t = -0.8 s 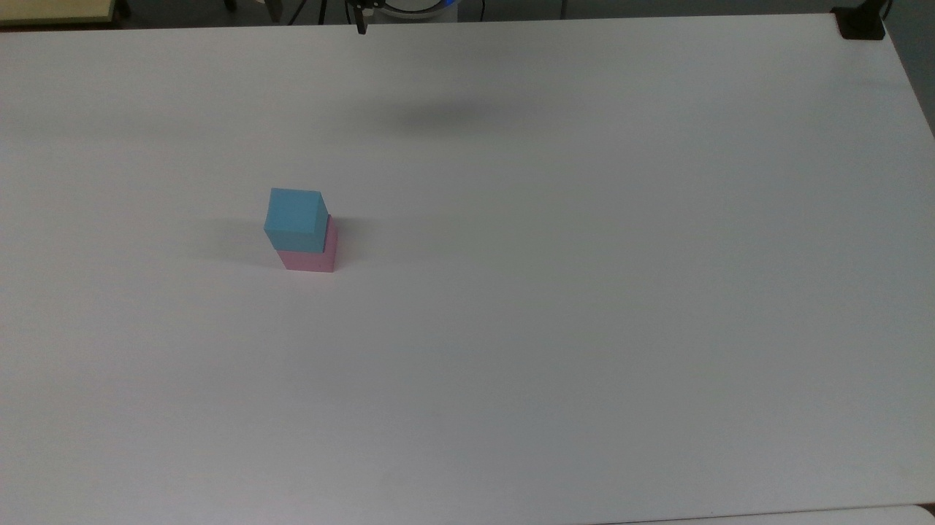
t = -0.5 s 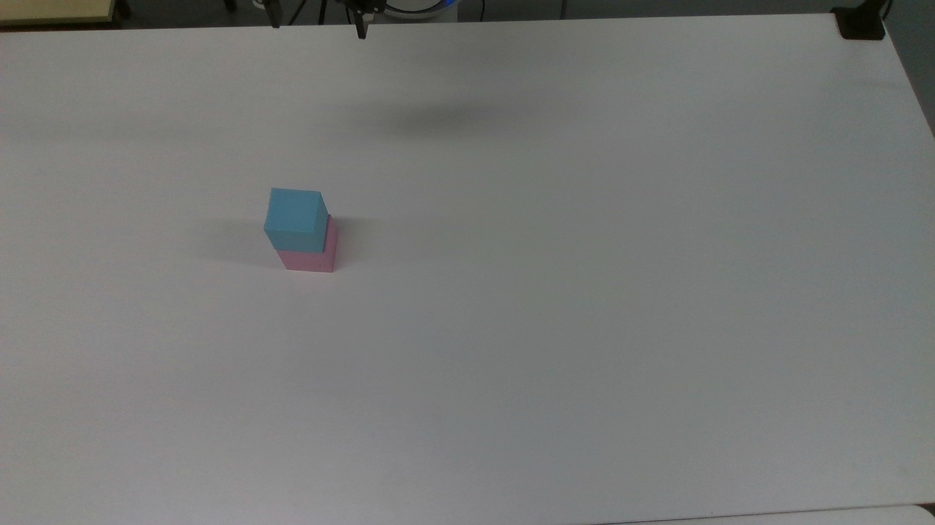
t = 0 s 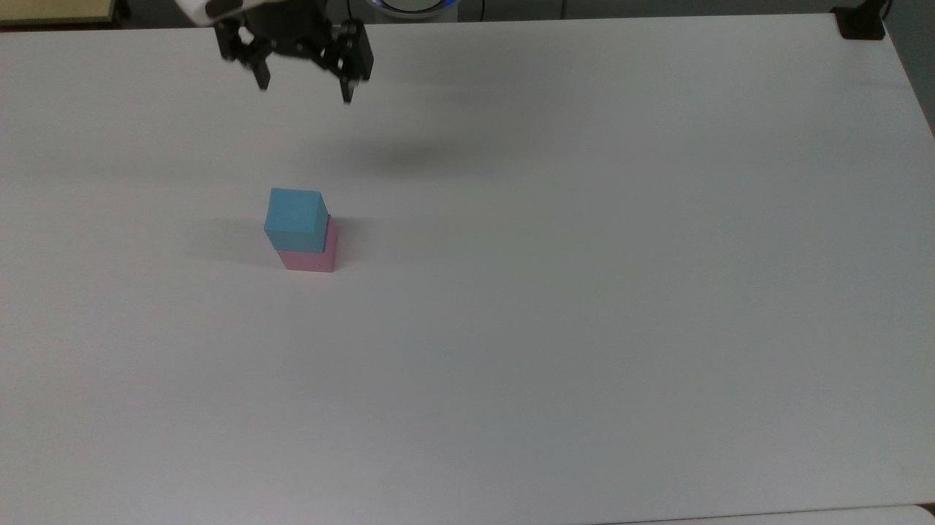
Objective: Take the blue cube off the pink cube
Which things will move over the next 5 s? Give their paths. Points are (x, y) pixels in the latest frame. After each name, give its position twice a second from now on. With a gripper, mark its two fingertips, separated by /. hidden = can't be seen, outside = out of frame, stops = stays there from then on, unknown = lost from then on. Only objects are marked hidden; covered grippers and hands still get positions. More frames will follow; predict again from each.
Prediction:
blue cube: (297, 220) (294, 221) (301, 225) (313, 227) (316, 227) (316, 227) (316, 227) (308, 222) (200, 152) (165, 166) (171, 168)
pink cube: (307, 242) (306, 242) (309, 244) (322, 247) stops
gripper: (268, 88)/(344, 98) (246, 200)/(314, 210) (275, 226)/(320, 231) (294, 230)/(302, 231) (251, 210)/(295, 215) (250, 185)/(321, 190) (285, 207)/(352, 210) (297, 220)/(340, 222) (181, 147)/(226, 147) (146, 160)/(188, 160) (131, 135)/(198, 139)

